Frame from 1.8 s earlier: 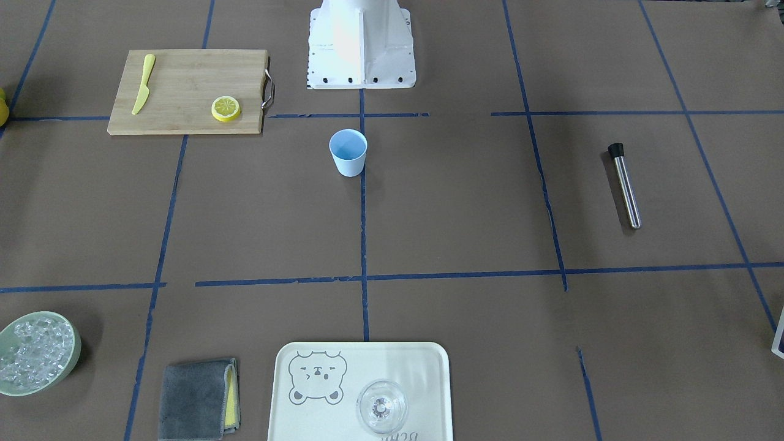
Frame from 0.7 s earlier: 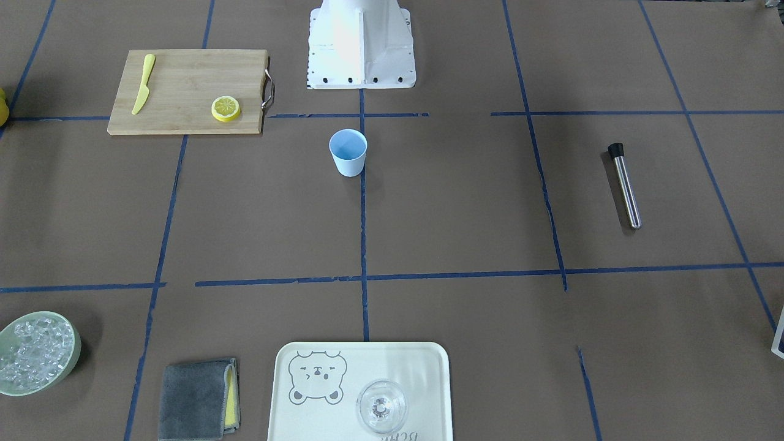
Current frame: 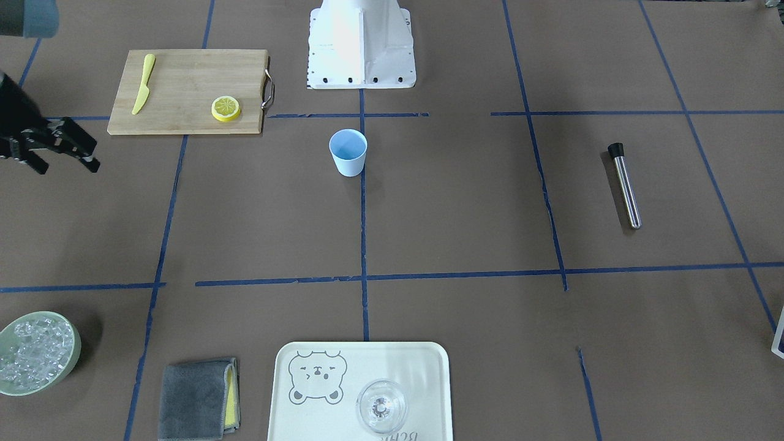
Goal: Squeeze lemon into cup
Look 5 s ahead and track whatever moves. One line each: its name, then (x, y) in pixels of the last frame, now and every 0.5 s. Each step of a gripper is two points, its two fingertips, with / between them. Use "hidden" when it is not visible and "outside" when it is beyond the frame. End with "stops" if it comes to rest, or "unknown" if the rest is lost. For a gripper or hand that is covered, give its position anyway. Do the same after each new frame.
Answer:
robot's right gripper: (94, 170)/(45, 171) (205, 126)/(162, 126) (237, 108)/(197, 108) (241, 105)/(201, 104) (243, 103)/(205, 103) (246, 104)/(207, 104) (244, 107)/(206, 106) (245, 108)/(208, 108) (245, 110)/(212, 110) (242, 111)/(216, 111) (240, 112)/(219, 112)

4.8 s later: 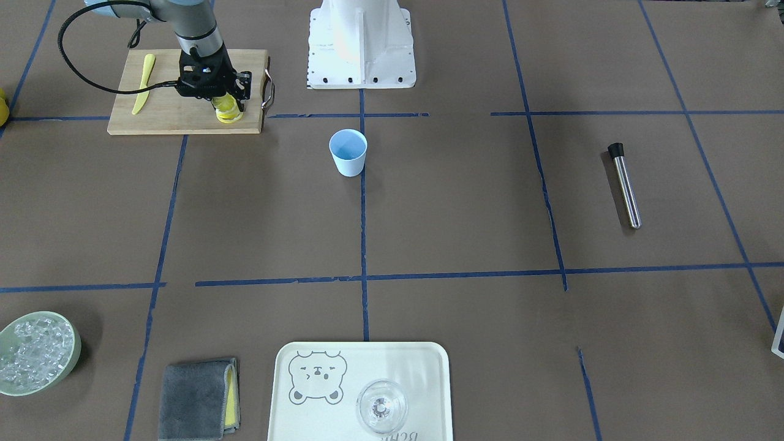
yellow lemon piece: (225, 104) (232, 99) (239, 94) (246, 90) (311, 114) (342, 129) (347, 137) (350, 146) (348, 153) stops
robot's left gripper: outside outside outside outside outside outside outside outside outside outside/(782, 165) outside/(745, 177)
robot's right gripper: (240, 112)/(219, 111) (239, 110)/(217, 110) (235, 103)/(212, 103) (264, 100)/(240, 98) (331, 125)/(307, 122) (369, 143)/(345, 140) (364, 150)/(341, 146) (365, 148)/(335, 143) (365, 139)/(322, 131) (285, 153)/(234, 146) (156, 179)/(94, 179)

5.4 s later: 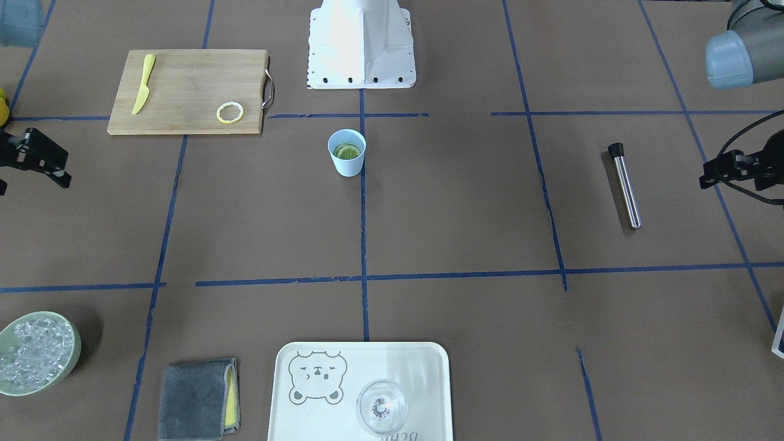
steel muddler with black tip: (625, 185) (625, 185) (625, 185) (625, 185) (624, 185) (621, 184) (589, 182) (522, 177) (456, 173) (400, 132) (361, 108)
robot's left gripper: (755, 187)/(704, 184) (704, 193)/(662, 193) (671, 197)/(632, 199) (651, 198)/(613, 198) (645, 199)/(611, 198) (630, 199)/(619, 199) (633, 204)/(620, 202) (597, 205)/(581, 202) (467, 182)/(450, 177) (403, 131)/(385, 124) (367, 103)/(352, 96)
robot's right gripper: (68, 184)/(8, 191) outside outside outside outside outside outside outside outside outside outside

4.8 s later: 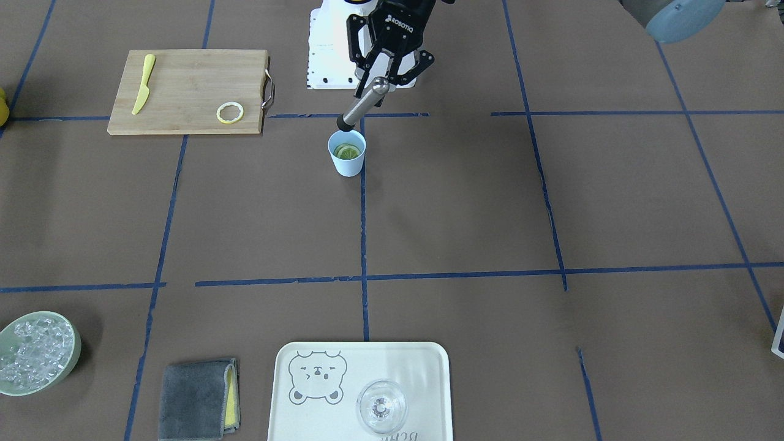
steel muddler with black tip: (363, 104) (359, 115) (355, 125) (356, 133) (356, 140) (353, 135) (348, 129) (360, 134) (423, 150) (521, 169) (616, 187)
robot's left gripper: (372, 107)/(356, 99) (364, 111)/(349, 105) (363, 125)/(348, 119) (363, 134)/(349, 129) (363, 142)/(349, 137) (360, 142)/(346, 137) (354, 134)/(340, 128) (357, 127)/(343, 120) (432, 178)/(417, 170) (560, 206)/(545, 202) (624, 196)/(609, 196)

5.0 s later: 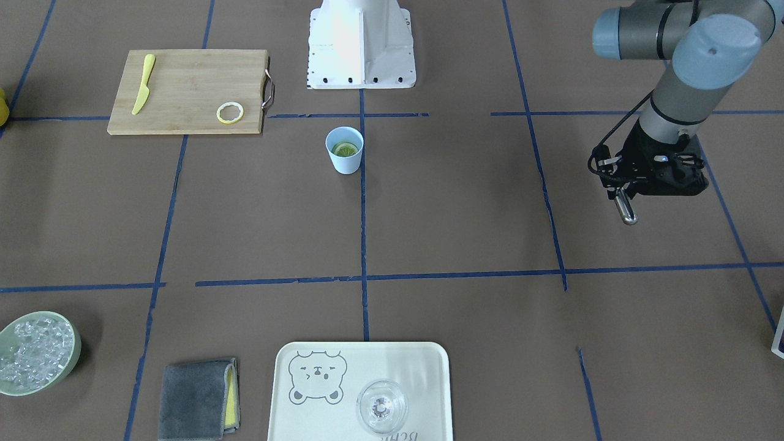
robot's left gripper: (623, 197)/(608, 196) (626, 192)/(613, 194) (632, 200)/(619, 202) (635, 202)/(617, 204) (657, 203)/(616, 208) (766, 223)/(712, 220) outside outside outside stops

